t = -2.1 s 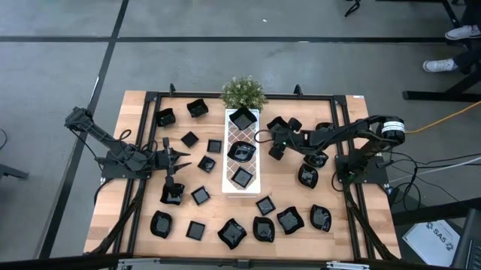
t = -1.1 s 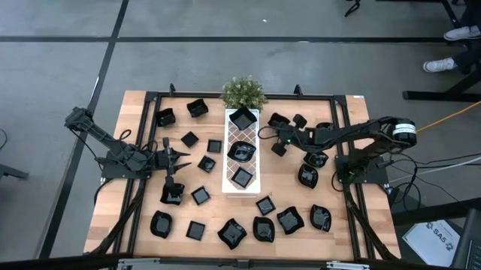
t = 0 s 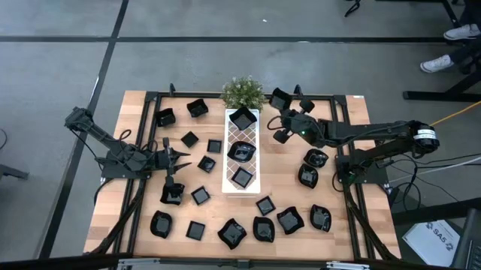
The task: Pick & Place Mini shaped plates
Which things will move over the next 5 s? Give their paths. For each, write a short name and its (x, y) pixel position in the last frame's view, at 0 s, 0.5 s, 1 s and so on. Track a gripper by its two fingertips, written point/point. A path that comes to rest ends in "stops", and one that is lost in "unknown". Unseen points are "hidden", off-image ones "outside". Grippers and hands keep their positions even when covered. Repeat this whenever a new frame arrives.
black flared square dish: (280, 100) (264, 100) (247, 113) (245, 119) stops
robot's right gripper: (280, 110)/(281, 110) (268, 110)/(268, 110) (256, 121)/(256, 121) (254, 126)/(254, 126) (255, 123)/(255, 123) (253, 122)/(253, 121) (250, 121)/(250, 120) (251, 122)/(250, 119) (252, 124)/(252, 118) (259, 145)/(260, 138) (274, 170)/(274, 164)

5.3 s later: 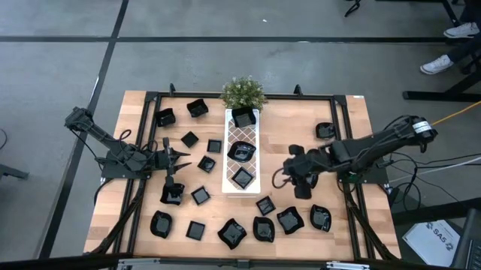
black leaf-shaped dish: (308, 175) hidden hidden (308, 175) (308, 175) (308, 175) (307, 174) (299, 167) (291, 160) (281, 143) (264, 134)
robot's right gripper: (283, 181)/(282, 174) (294, 189)/(294, 183) (298, 188)/(301, 183) (297, 190)/(300, 185) (297, 185)/(300, 180) (298, 185)/(301, 180) (299, 183)/(299, 182) (295, 180)/(295, 180) (286, 169)/(286, 169) (278, 151)/(278, 150) (267, 143)/(267, 142)

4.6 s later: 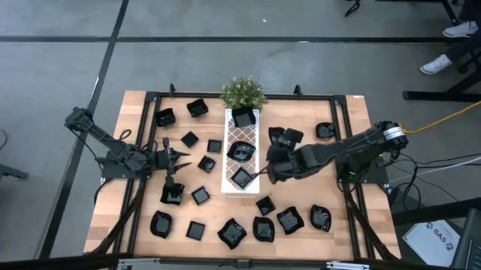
black leaf-shaped dish: (279, 140) (261, 133) (244, 144) (241, 151) stops
robot's right gripper: (276, 148)/(276, 148) (264, 143)/(264, 143) (252, 152)/(252, 152) (250, 158)/(249, 158) (251, 159)/(251, 158) (251, 158)/(249, 155) (250, 159)/(247, 153) (252, 168)/(252, 161) (267, 193)/(268, 187) (278, 207)/(278, 200) (295, 227)/(293, 219)

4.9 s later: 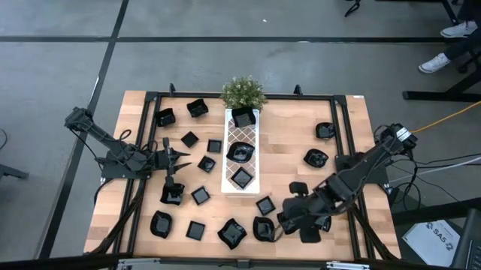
black flared square dish: (290, 220) (290, 220) (290, 220) (290, 220) (290, 220) (290, 220) (290, 220) (289, 220) (292, 215) (294, 209) (297, 204)
robot's right gripper: (291, 224)/(289, 216) (305, 235)/(301, 227) (296, 235)/(293, 228) (296, 240)/(293, 233) (292, 235)/(290, 231) (291, 233)/(291, 232) (292, 235)/(291, 231) (294, 236)/(291, 228) (292, 236)/(289, 229) (289, 231)/(289, 230) (293, 216)/(293, 215)

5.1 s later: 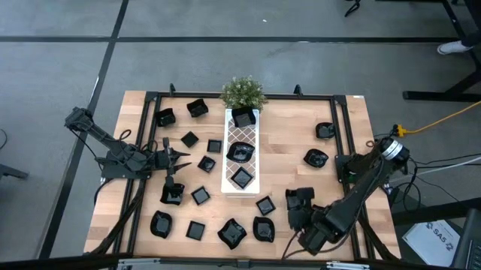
black flared square dish: (297, 200) (286, 169) (268, 133) (256, 123) (243, 113) stops
robot's right gripper: (292, 211)/(292, 211) (280, 179)/(280, 179) (265, 143)/(265, 143) (251, 123)/(251, 123) (245, 122)/(244, 122) (245, 122)/(244, 119) (243, 123)/(243, 117) (237, 109)/(239, 103) (246, 128)/(247, 121) (233, 157)/(234, 150) (229, 159)/(230, 153)

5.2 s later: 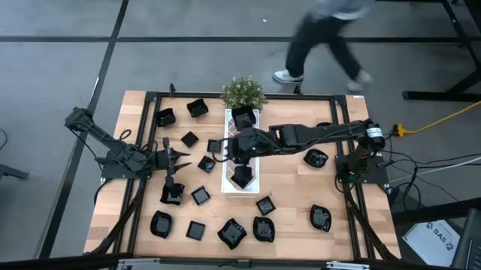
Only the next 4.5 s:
robot's right gripper: (225, 154)/(226, 148) (223, 152)/(224, 145) (225, 153)/(225, 146) (225, 166)/(225, 159) (247, 196)/(245, 189) (254, 217)/(251, 211) (249, 232)/(246, 227) (253, 236)/(250, 231) (261, 255)/(257, 249) (263, 251)/(260, 245)

